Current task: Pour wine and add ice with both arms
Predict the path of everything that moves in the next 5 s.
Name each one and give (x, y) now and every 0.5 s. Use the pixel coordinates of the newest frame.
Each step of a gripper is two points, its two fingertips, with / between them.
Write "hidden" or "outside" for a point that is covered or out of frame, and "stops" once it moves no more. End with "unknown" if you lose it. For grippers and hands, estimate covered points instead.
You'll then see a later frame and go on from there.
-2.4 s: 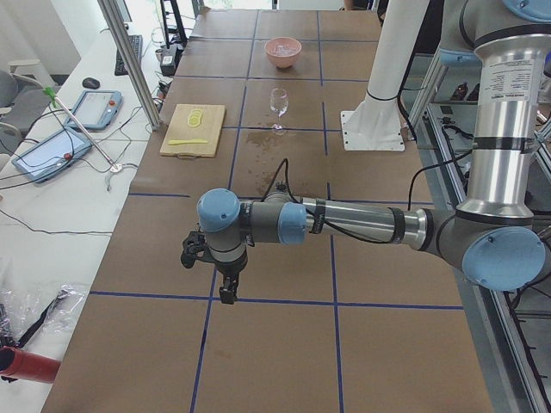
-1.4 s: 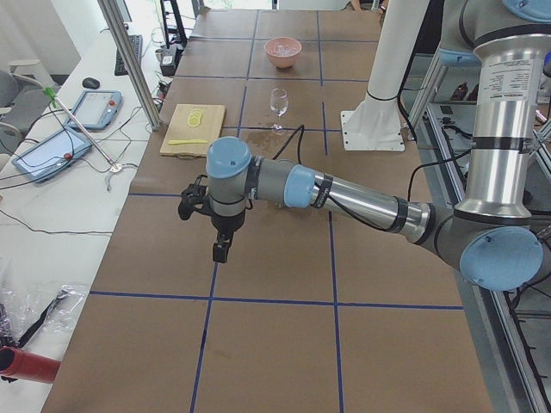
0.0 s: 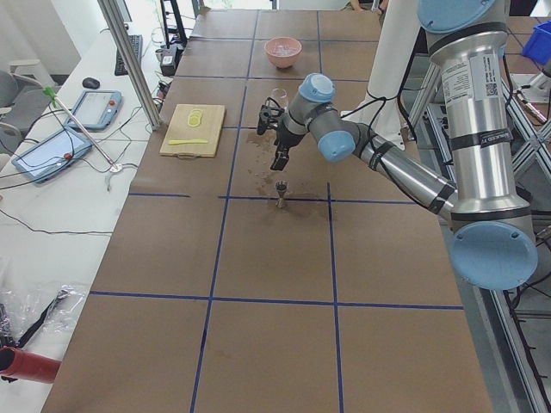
robot's left gripper: (273, 169)/(276, 147) (290, 176)/(290, 155) (307, 181)/(304, 161) (313, 188)/(309, 169) (308, 200)/(305, 182) (303, 197)/(301, 180) (296, 200)/(294, 182) (290, 205)/(287, 188) (282, 203)/(280, 188) (277, 203)/(275, 188) (276, 202)/(274, 188)

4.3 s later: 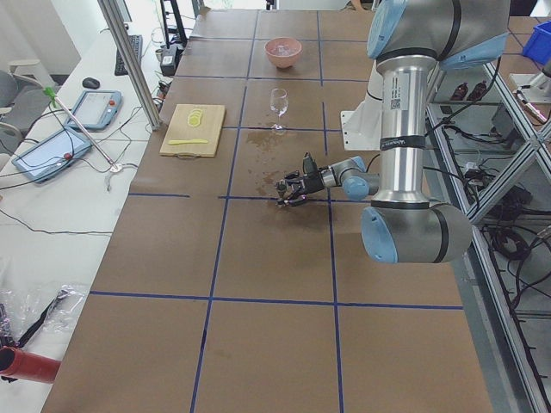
steel jigger: (281, 194) (281, 194) (281, 194) (281, 194) (281, 194) (280, 191) (279, 187) (276, 177) (272, 161) (267, 138) (262, 113)
robot's left gripper: (278, 202)/(275, 188) (277, 202)/(274, 189) (275, 201)/(273, 189) (275, 202)/(273, 191) (274, 201)/(272, 193) (273, 201)/(272, 196) (273, 196)/(272, 192) (272, 189)/(272, 185) (266, 171)/(266, 167) (258, 147)/(258, 143) (252, 121)/(253, 118)

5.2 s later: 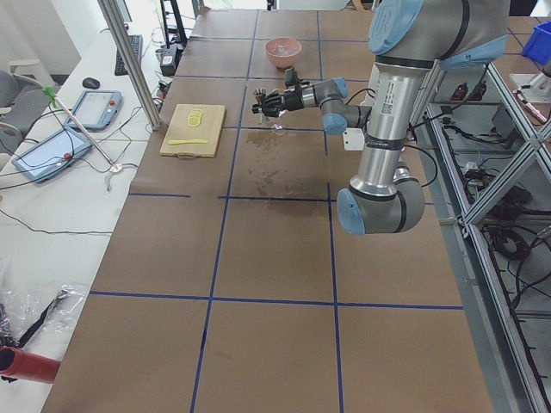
steel jigger: (261, 105) (264, 99) (266, 93) (267, 92) (269, 92) (273, 92) (277, 91) stops
robot's left gripper: (253, 113)/(253, 110) (256, 100)/(258, 98) (259, 97)/(260, 94) (260, 98)/(261, 96) (260, 98)/(262, 95) (265, 97)/(267, 95) (268, 95)/(270, 94) stops

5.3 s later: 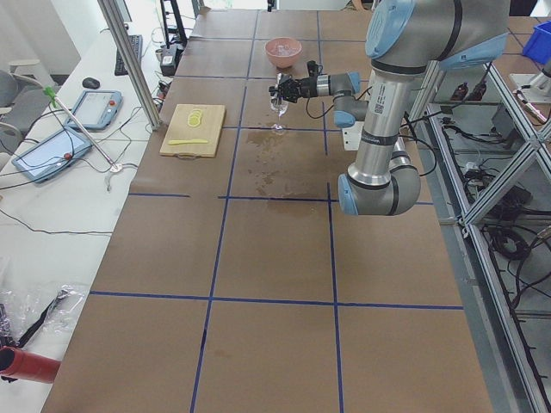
steel jigger: (279, 89) (278, 87) (278, 86) (277, 84) (278, 84) (278, 84) (278, 84) (276, 86) (273, 94) (269, 107) (265, 120)
robot's left gripper: (270, 91)/(271, 94) (269, 89)/(270, 93) (269, 86)/(270, 91) (269, 83)/(270, 87) (268, 84)/(269, 87) (267, 86)/(269, 88) (267, 86)/(268, 86) (266, 88)/(268, 88) (261, 93)/(263, 92) (256, 101)/(257, 99) (255, 116)/(257, 114)
robot's right gripper: (270, 13)/(272, 8) (270, 13)/(272, 8) (270, 13)/(272, 8) (270, 13)/(272, 8) (270, 13)/(272, 8) (270, 12)/(272, 8) (270, 12)/(272, 8) (270, 12)/(272, 7) (270, 16)/(272, 11) (271, 25)/(273, 18) (274, 32)/(275, 24)

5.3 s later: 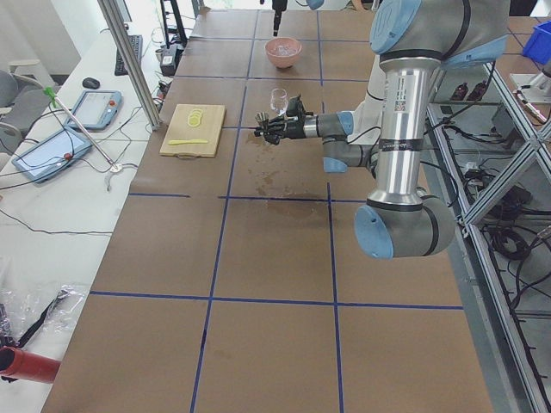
steel jigger: (263, 128) (263, 131) (263, 135) (263, 135) (263, 137) (263, 140) (263, 142) (264, 150) (264, 161) (265, 172) (270, 178)
robot's left gripper: (255, 132)/(257, 129) (254, 137)/(256, 133) (254, 141)/(256, 138) (254, 141)/(255, 138) (254, 141)/(255, 137) (254, 143)/(255, 140) (254, 147)/(256, 143) (255, 152)/(256, 148) (256, 166)/(256, 161) (257, 177)/(257, 172) (262, 182)/(263, 178)
robot's right gripper: (275, 36)/(277, 28) (277, 42)/(278, 34) (276, 47)/(278, 40) (280, 51)/(282, 44) (281, 52)/(283, 46) (281, 53)/(282, 47) (281, 52)/(282, 50) (282, 48)/(283, 46) (281, 42)/(281, 40) (280, 38)/(280, 37) (281, 37)/(281, 35)

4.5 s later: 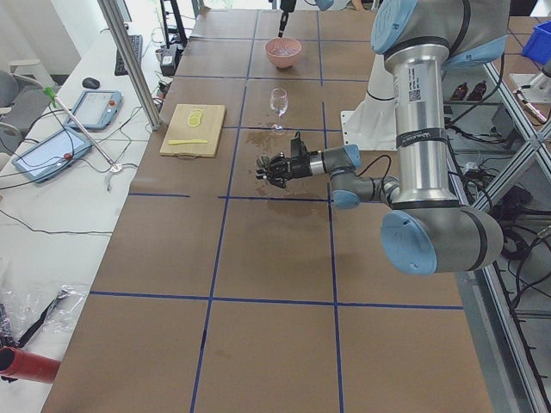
steel jigger: (264, 171) (270, 177) (275, 183) (275, 187) (276, 190) (277, 193) stops
robot's left gripper: (257, 176)/(257, 172) (262, 182)/(262, 178) (267, 187)/(267, 183) (269, 195)/(269, 190) (269, 196)/(269, 191) (269, 196)/(269, 192) (269, 197)/(269, 192) (269, 199)/(270, 191) (272, 203)/(272, 187) (274, 204)/(275, 186) (278, 205)/(280, 187)

